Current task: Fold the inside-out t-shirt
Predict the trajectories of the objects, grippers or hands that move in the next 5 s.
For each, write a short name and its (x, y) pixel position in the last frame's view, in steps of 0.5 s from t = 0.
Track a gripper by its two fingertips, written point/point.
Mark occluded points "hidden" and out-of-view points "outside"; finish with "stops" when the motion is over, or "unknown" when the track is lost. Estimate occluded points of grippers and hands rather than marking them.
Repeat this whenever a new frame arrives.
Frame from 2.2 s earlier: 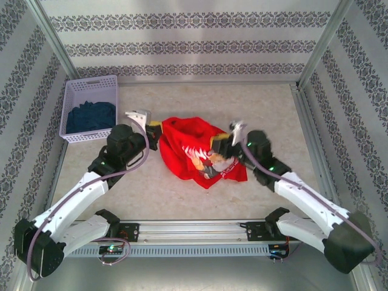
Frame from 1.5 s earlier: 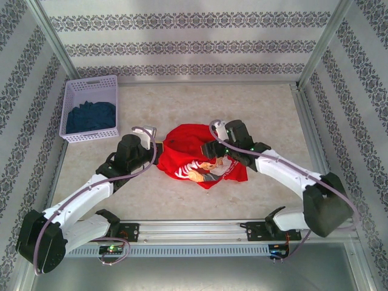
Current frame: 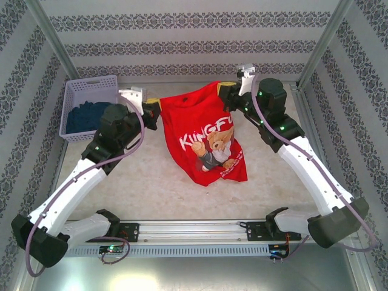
red t-shirt: (203, 132) (216, 132) (229, 133) (242, 133) (215, 135) (215, 135) (215, 135) (215, 135) (215, 135) (215, 135) (220, 138)
robot's left gripper: (158, 101)/(159, 101) (148, 54)/(149, 54) (209, 41)/(209, 41) (165, 63)/(165, 63) (131, 115)/(143, 113) (154, 141)/(168, 141) (160, 141)/(176, 142) (170, 137)/(185, 141) (180, 142)/(182, 142) (180, 133)/(180, 133) (182, 124)/(182, 124)
robot's right gripper: (219, 85)/(220, 85) (234, 49)/(234, 49) (308, 21)/(309, 21) (201, 83)/(202, 83) (170, 137)/(178, 132) (203, 132)/(214, 129) (210, 129)/(223, 127) (211, 133)/(223, 132) (204, 139)/(214, 139) (201, 142)/(204, 142) (212, 124)/(213, 124)

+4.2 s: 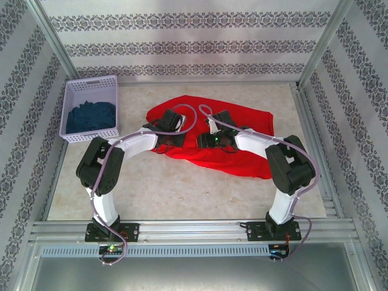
red t-shirt: (215, 135) (215, 135) (223, 140) (221, 146) stops
robot's left gripper: (180, 139)/(181, 139) (180, 131)/(180, 131) (184, 121)/(184, 121) (184, 132)/(184, 132) (181, 137)/(182, 137) (180, 136)/(180, 136) (173, 129)/(177, 130) (168, 143)/(181, 144) (188, 141)/(194, 141) (183, 133)/(183, 133) (185, 135)/(185, 135)
robot's right gripper: (199, 142)/(209, 142) (203, 137)/(203, 137) (220, 123)/(220, 123) (216, 134)/(218, 134) (204, 151)/(213, 147) (206, 146)/(206, 146) (204, 143)/(204, 143) (205, 141)/(206, 141) (205, 140)/(206, 140) (212, 139)/(213, 139) (199, 148)/(208, 140)

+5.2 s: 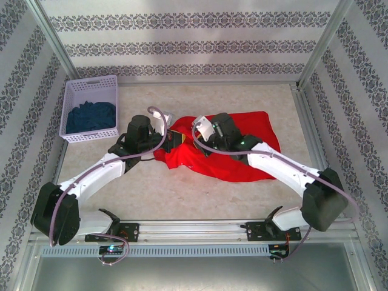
robot's left gripper: (185, 136)/(185, 136) (165, 139)/(173, 140) (184, 142)/(190, 146) (189, 136)/(189, 136) (187, 135)/(187, 135) (186, 137)/(186, 137) (185, 138)/(185, 138) (165, 131)/(170, 132) (174, 147)/(180, 151) (188, 145)/(196, 149) (195, 141)/(195, 141)
robot's right gripper: (196, 141)/(197, 140) (193, 132)/(193, 132) (194, 130)/(194, 131) (207, 126)/(209, 126) (202, 148)/(211, 143) (192, 148)/(199, 144) (192, 142)/(198, 138) (195, 132)/(195, 131) (195, 128)/(195, 128) (196, 126)/(196, 126) (197, 125)/(197, 125)

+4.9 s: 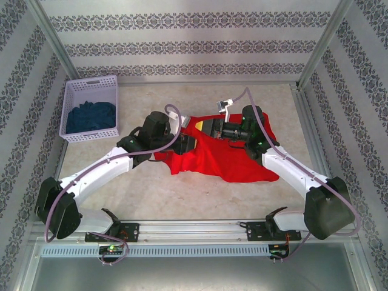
robot's left gripper: (194, 141)/(197, 142) (190, 138)/(190, 138) (190, 137)/(190, 137) (190, 138)/(190, 138) (180, 142)/(188, 143) (192, 141)/(192, 141) (189, 141)/(189, 141) (181, 143)/(181, 143) (157, 146)/(167, 146) (178, 147)/(187, 151) (189, 143)/(189, 143)
robot's right gripper: (196, 126)/(197, 126) (198, 126)/(205, 124) (191, 147)/(196, 142) (190, 142)/(191, 142) (196, 137)/(196, 136) (198, 132)/(199, 132) (194, 130)/(195, 129) (198, 125)/(199, 124) (201, 133)/(201, 133) (201, 139)/(202, 139) (213, 142)/(213, 142)

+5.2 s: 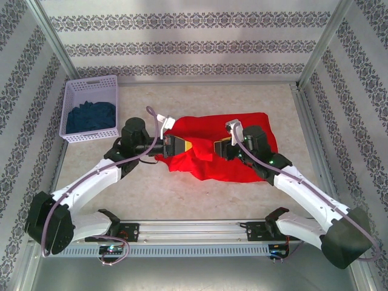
robot's left gripper: (192, 145)/(192, 145) (191, 144)/(192, 144) (178, 142)/(179, 142) (146, 161)/(158, 158) (161, 165)/(168, 161) (164, 160)/(169, 156) (164, 158)/(168, 155) (160, 155)/(160, 155) (157, 158)/(157, 158) (153, 162)/(153, 162) (155, 179)/(155, 179)
robot's right gripper: (214, 144)/(219, 142) (205, 157)/(210, 152) (194, 157)/(194, 157) (170, 166)/(170, 166) (170, 166)/(170, 166) (170, 167)/(170, 166) (170, 167)/(170, 166) (178, 165)/(183, 162) (189, 162)/(195, 162) (188, 158)/(188, 158) (198, 163)/(198, 163)

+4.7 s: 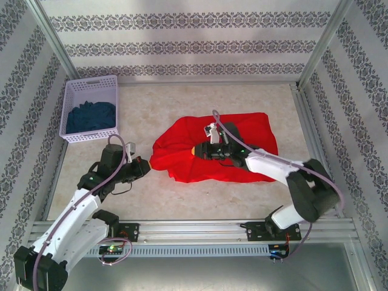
red t-shirt: (219, 148) (218, 149) (218, 149) (218, 149) (218, 149) (212, 120) (202, 123) (201, 126) (202, 125) stops
robot's left gripper: (150, 166)/(150, 166) (159, 190)/(159, 190) (146, 157)/(159, 151) (157, 136)/(169, 130) (160, 136)/(165, 133) (168, 105)/(169, 105) (156, 141)/(167, 139) (151, 148)/(165, 145) (154, 152)/(168, 154) (168, 135)/(182, 145) (186, 140)/(187, 140)
robot's right gripper: (193, 151)/(193, 151) (200, 174)/(201, 174) (220, 138)/(232, 138) (221, 119)/(237, 118) (210, 125)/(220, 121) (222, 96)/(222, 96) (231, 143)/(246, 137) (188, 152)/(200, 149) (190, 152)/(190, 152) (197, 141)/(197, 141) (205, 143)/(206, 143)

